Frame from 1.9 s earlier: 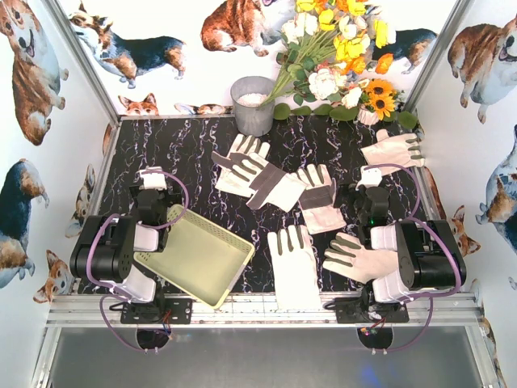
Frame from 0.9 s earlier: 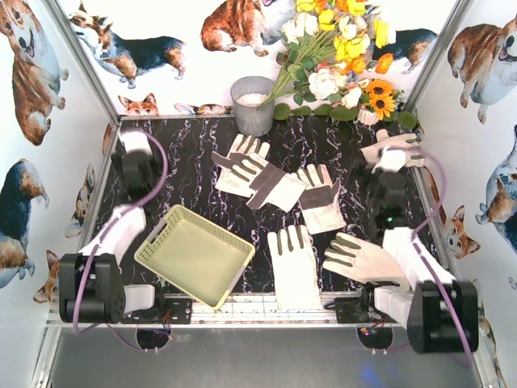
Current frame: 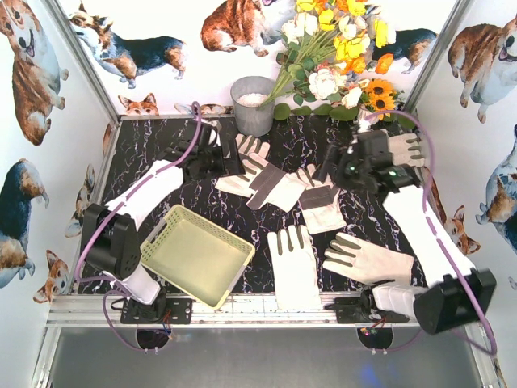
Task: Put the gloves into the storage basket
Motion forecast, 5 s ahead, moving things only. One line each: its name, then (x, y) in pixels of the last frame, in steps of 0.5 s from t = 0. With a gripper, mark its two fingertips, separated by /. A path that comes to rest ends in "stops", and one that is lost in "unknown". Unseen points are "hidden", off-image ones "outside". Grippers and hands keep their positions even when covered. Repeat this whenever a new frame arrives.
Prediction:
cream work glove with grey palm band: (268, 183) (268, 183) (268, 183) (268, 183) (266, 191) (272, 203) (296, 197) (305, 199) (292, 196) (260, 198) (254, 195)
cream work glove with grey palm band: (241, 167) (241, 167) (241, 167) (242, 167) (245, 170) (250, 176) (251, 179) (251, 181) (218, 176) (195, 174) (189, 174)
robot's left gripper: (221, 176)/(244, 171) (229, 185)/(252, 178) (212, 189)/(236, 178) (213, 190)/(237, 177) (211, 192)/(234, 178) (218, 195)/(242, 183) (242, 179)/(265, 169) (254, 175)/(275, 166) (217, 175)/(236, 163) (189, 172)/(209, 160) (218, 186)/(236, 177)
robot's right gripper: (314, 175)/(336, 182) (288, 170)/(304, 172) (273, 160)/(284, 161) (268, 164)/(277, 166) (271, 178)/(272, 179) (283, 189)/(283, 189) (309, 183)/(309, 183) (315, 185)/(315, 185) (298, 180)/(298, 180) (270, 183)/(270, 183) (270, 187)/(270, 187)

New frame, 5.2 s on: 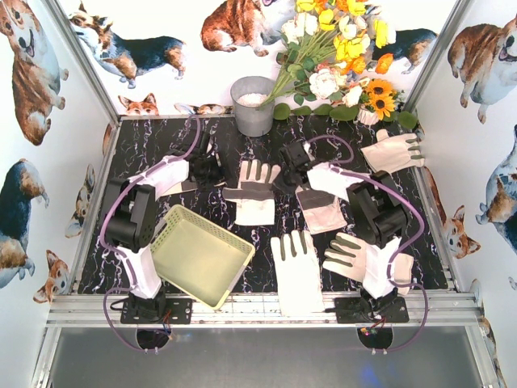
cream work glove with grey palm band: (318, 199) (318, 199) (318, 199) (318, 199) (318, 199) (318, 199) (318, 199) (319, 199) (322, 197) (320, 190) (301, 185)
robot's left gripper: (219, 189)/(234, 182) (224, 199)/(231, 196) (229, 198)/(233, 196) (228, 196)/(235, 193) (214, 166)/(231, 159) (215, 165)/(237, 159) (241, 187)/(264, 183) (242, 188)/(265, 183) (256, 182)/(280, 179) (299, 182)/(322, 184) (295, 178)/(321, 180)
robot's right gripper: (272, 190)/(272, 190) (274, 193)/(279, 195) (276, 197)/(278, 198) (275, 194)/(278, 195) (272, 172)/(289, 176) (318, 166)/(342, 171) (328, 184)/(350, 193) (331, 186)/(341, 189) (335, 180)/(335, 180) (321, 169)/(321, 169) (307, 161)/(307, 161)

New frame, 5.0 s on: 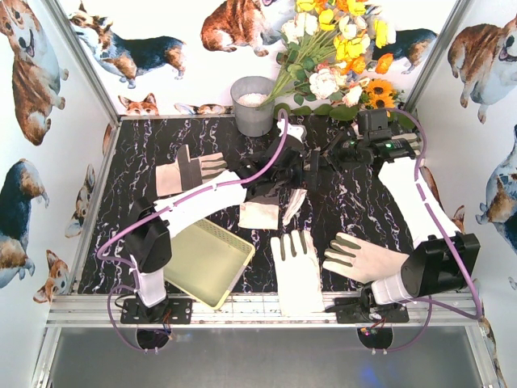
cream work glove with grey palm band: (300, 184) (299, 182) (301, 180) (288, 165) (284, 136) (287, 129) (287, 127) (287, 134) (288, 150) (282, 169) (271, 186)
robot's left gripper: (294, 177)/(320, 180) (301, 174)/(314, 177) (308, 176)/(308, 176) (287, 158)/(287, 158) (289, 120)/(289, 120) (289, 109)/(289, 109) (287, 108)/(287, 108) (282, 118)/(283, 113) (276, 122)/(276, 120) (273, 143)/(273, 143) (263, 172)/(263, 172)
robot's right gripper: (307, 161)/(307, 161) (308, 161)/(308, 161) (305, 156)/(308, 161) (311, 138)/(319, 154) (303, 131)/(304, 150) (299, 129)/(297, 149) (302, 117)/(297, 132) (300, 132)/(300, 133) (300, 138)/(300, 138) (287, 163)/(287, 163) (285, 181)/(286, 181)

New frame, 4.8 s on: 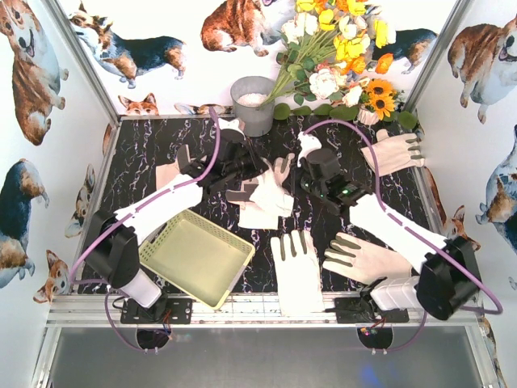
cream work glove with grey palm band: (273, 187) (266, 184) (265, 192) (266, 197) (268, 199) (268, 200) (268, 198) (262, 194) (257, 196) stops
robot's left gripper: (268, 165)/(268, 165) (257, 174)/(257, 174) (261, 189)/(262, 189) (250, 190)/(255, 188) (247, 194)/(253, 192) (246, 193)/(248, 192) (243, 190)/(243, 190) (234, 190)/(234, 190) (228, 195)/(228, 195) (226, 195)/(226, 195) (228, 201)/(228, 201)
robot's right gripper: (283, 182)/(283, 182) (280, 179)/(280, 179) (281, 190)/(282, 190) (284, 203)/(294, 201) (283, 203)/(293, 204) (284, 203)/(292, 204) (287, 198)/(287, 198) (281, 191)/(281, 191) (274, 192)/(274, 192) stops

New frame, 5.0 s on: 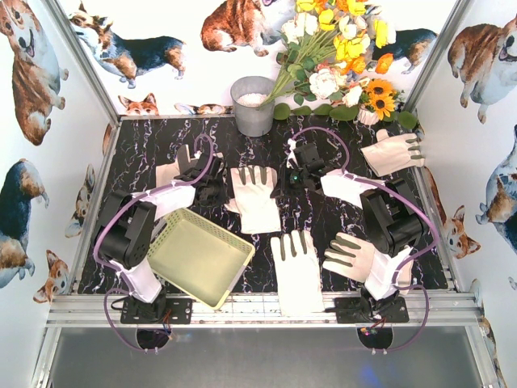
robot's left gripper: (228, 201)/(228, 201) (229, 202)/(229, 202) (224, 199)/(231, 198) (213, 184)/(229, 180) (230, 183)/(246, 177) (239, 186)/(252, 181) (227, 193)/(240, 188) (227, 202)/(233, 199) (231, 199)/(231, 199) (225, 191)/(225, 191) (216, 195)/(216, 195)
robot's right gripper: (272, 195)/(272, 195) (274, 197)/(274, 197) (276, 199)/(277, 199) (276, 200)/(288, 200) (288, 177)/(304, 179) (280, 196)/(293, 199) (275, 194)/(285, 197) (276, 199)/(283, 202) (277, 200)/(277, 200) (275, 191)/(275, 191) (265, 194)/(265, 194)

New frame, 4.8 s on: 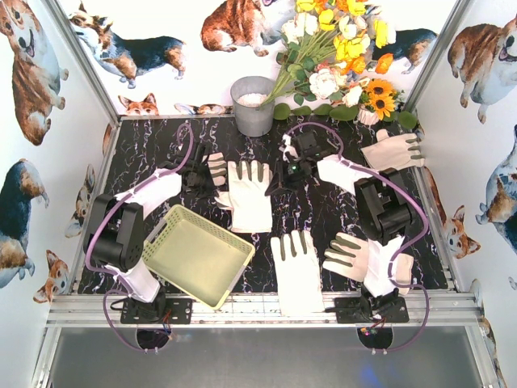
cream work glove with grey palm band: (250, 200) (250, 200) (250, 200) (249, 200) (249, 200) (248, 200) (248, 200) (247, 200) (250, 200) (268, 198) (277, 196)
cream work glove with grey palm band: (249, 196) (247, 196) (249, 198) (249, 199) (248, 199) (248, 199) (247, 199) (246, 200) (250, 199) (268, 196) (277, 195)
robot's left gripper: (218, 195)/(218, 195) (216, 196)/(216, 196) (218, 198)/(218, 198) (218, 200)/(219, 200) (207, 195)/(218, 191) (222, 188)/(231, 185) (227, 193)/(233, 191) (230, 195)/(233, 194) (232, 195)/(234, 194) (230, 193)/(241, 188) (237, 205)/(249, 196)
robot's right gripper: (267, 193)/(267, 193) (265, 194)/(265, 194) (266, 194)/(266, 194) (266, 198)/(268, 198) (270, 183)/(281, 186) (267, 192)/(278, 197) (265, 196)/(275, 201) (258, 198)/(267, 203) (259, 201)/(261, 202) (278, 197)/(279, 197) (289, 198)/(289, 198)

